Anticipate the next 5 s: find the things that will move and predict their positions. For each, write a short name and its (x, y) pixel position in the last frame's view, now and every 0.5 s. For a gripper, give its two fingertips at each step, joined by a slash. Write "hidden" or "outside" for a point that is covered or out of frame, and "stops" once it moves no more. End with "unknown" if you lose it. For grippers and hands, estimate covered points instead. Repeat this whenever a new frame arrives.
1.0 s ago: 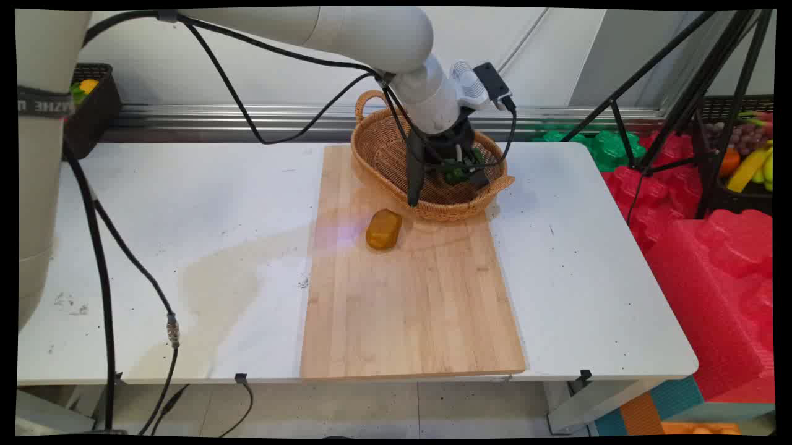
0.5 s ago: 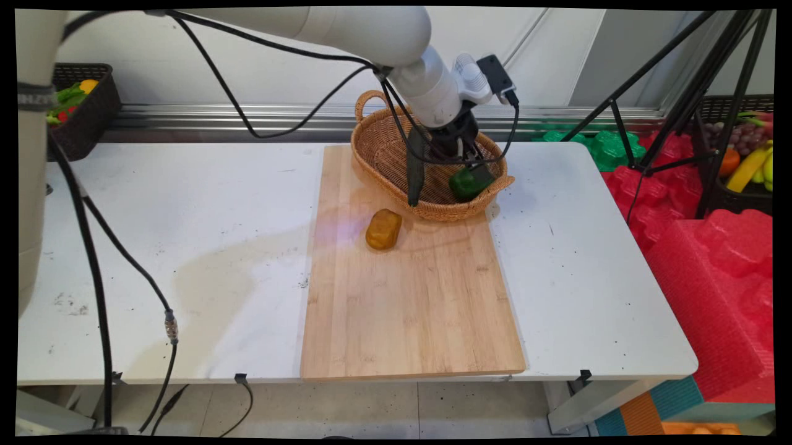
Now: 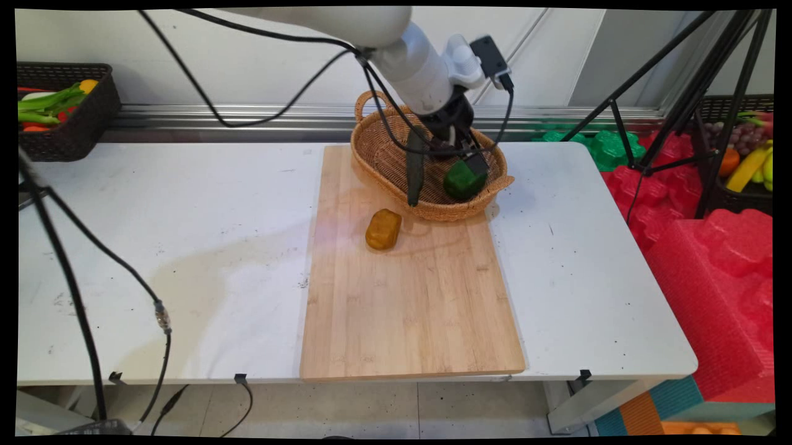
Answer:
yellow-brown potato: (384, 229) (384, 229) (384, 229) (384, 229) (384, 229) (384, 229) (384, 229) (384, 226) (368, 215) (365, 172) (374, 124)
robot gripper: (480, 172)/(452, 145) (450, 167)/(436, 140) (396, 185)/(395, 159) (364, 201)/(373, 192) (383, 216)/(380, 195) (394, 230)/(381, 204) (396, 243)/(378, 214) (389, 242)/(377, 221) (373, 234)/(366, 212) (370, 191)/(363, 169) (381, 142)/(371, 122)

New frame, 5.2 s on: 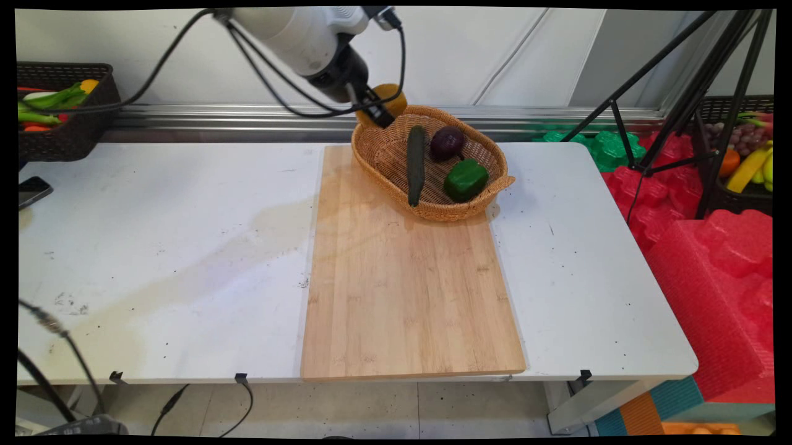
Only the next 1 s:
yellow-brown potato: (381, 105) (388, 110) (387, 132)
robot gripper: (389, 122)/(377, 103) (397, 125)/(384, 107) (395, 147)/(382, 129)

